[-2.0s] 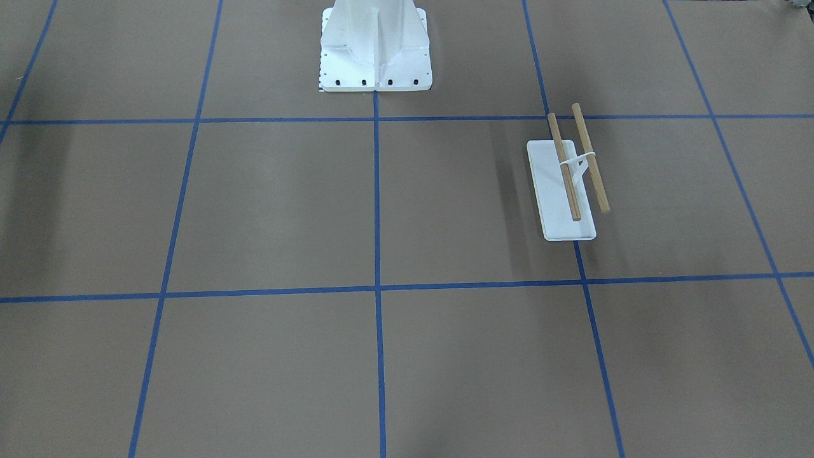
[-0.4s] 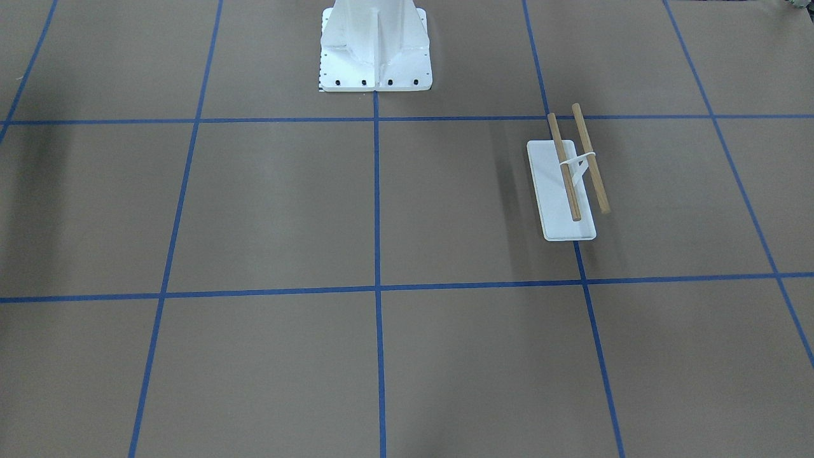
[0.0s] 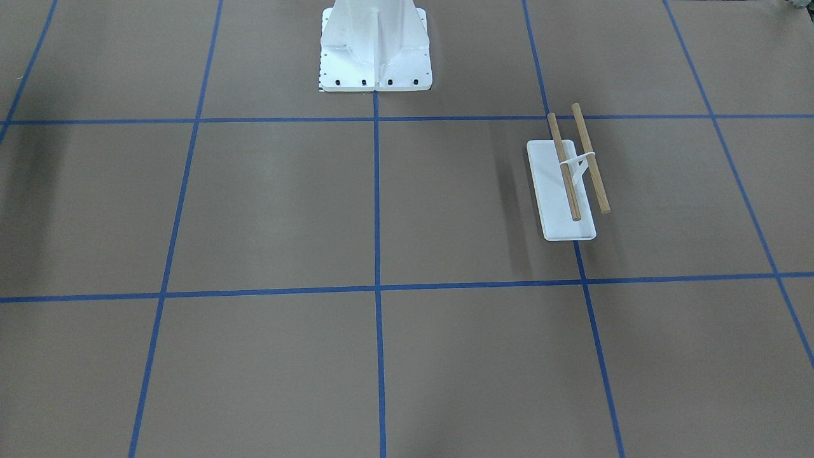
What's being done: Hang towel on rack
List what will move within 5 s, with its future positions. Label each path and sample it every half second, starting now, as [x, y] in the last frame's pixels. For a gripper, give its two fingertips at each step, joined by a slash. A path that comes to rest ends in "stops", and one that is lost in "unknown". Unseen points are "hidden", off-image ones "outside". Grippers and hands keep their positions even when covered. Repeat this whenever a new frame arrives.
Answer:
blue towel: hidden hidden hidden hidden hidden hidden hidden hidden hidden [4, 361] [92, 329]
robot's left gripper: outside outside outside outside outside outside outside outside outside outside [754, 197]/[736, 202]
robot's right gripper: outside outside outside outside outside outside outside outside outside outside [25, 286]/[24, 286]

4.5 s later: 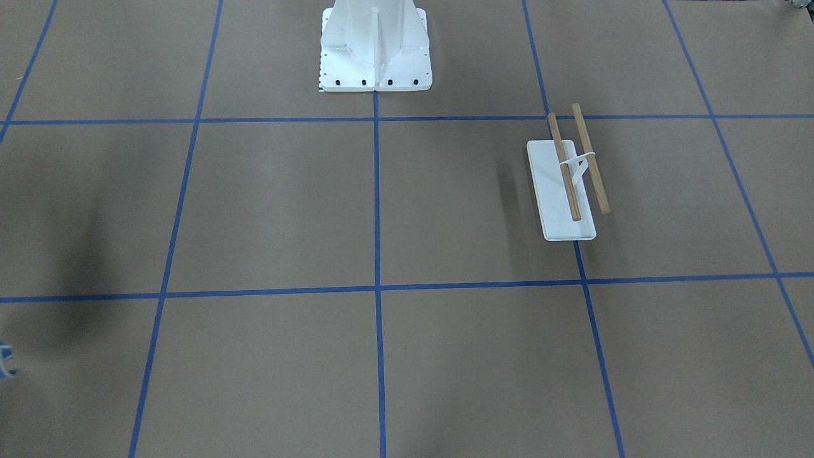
blue towel: [4, 361] [100, 326] [195, 290] [291, 255] [321, 242] [342, 232] [364, 223] [371, 216] [374, 213] [377, 212] [380, 211]
robot's left gripper: outside [744, 198]/[727, 204] [588, 205]/[571, 221] [505, 192]/[485, 209] [459, 186]/[436, 203] [416, 175]/[396, 194] [403, 171]/[387, 193] [401, 172]/[386, 195] [399, 177]/[386, 197] [392, 187]/[386, 196] [389, 192]/[389, 193]
robot's right gripper: outside [38, 281]/[37, 281] [157, 241]/[156, 241] [265, 221]/[264, 221] [325, 202]/[324, 202] [347, 192]/[346, 192] [357, 183]/[357, 183] [361, 177]/[360, 177] stops

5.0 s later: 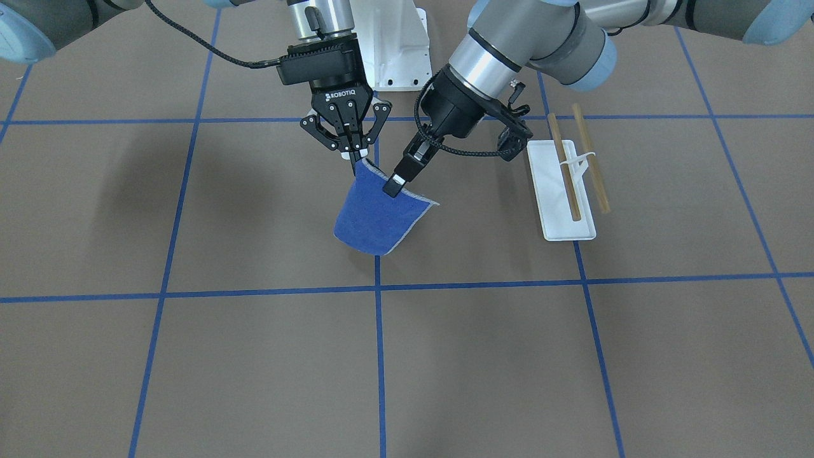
blue towel: [379, 211] [399, 205] [419, 199] [443, 195] [486, 202] [520, 205] [546, 201] [567, 195] [583, 185] [599, 189] [585, 194]
robot's left gripper: [389, 192]/[389, 193] [390, 192]/[390, 193] [402, 186]/[402, 187] [443, 166]/[442, 166] [493, 173]/[492, 173] [559, 178]/[558, 178] [587, 177]/[586, 177] [579, 155]/[577, 154] [618, 154]/[617, 154] [667, 182]/[666, 182] [679, 192]/[665, 183]
robot's right gripper: [362, 172]/[361, 172] [358, 147]/[329, 154] [310, 145]/[249, 156] [214, 213]/[147, 223] [89, 270]/[11, 288] outside outside outside outside outside outside

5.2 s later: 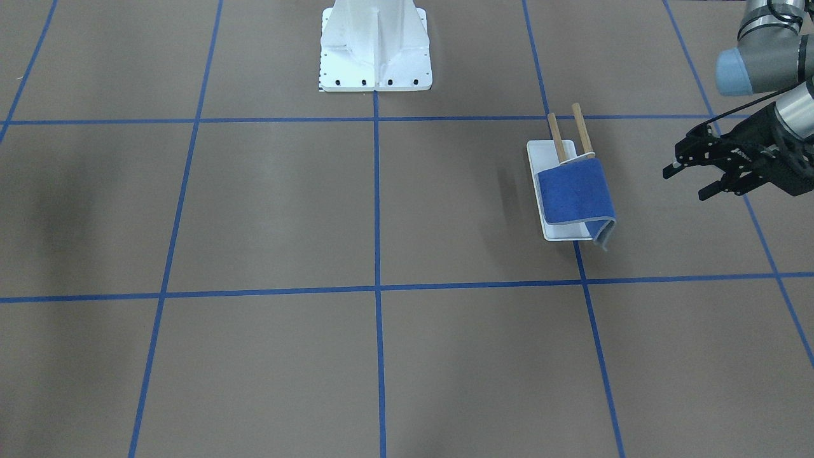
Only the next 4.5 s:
robot's left gripper: [693, 196]/[665, 178] [747, 205]/[705, 186] outside outside outside outside outside outside outside outside

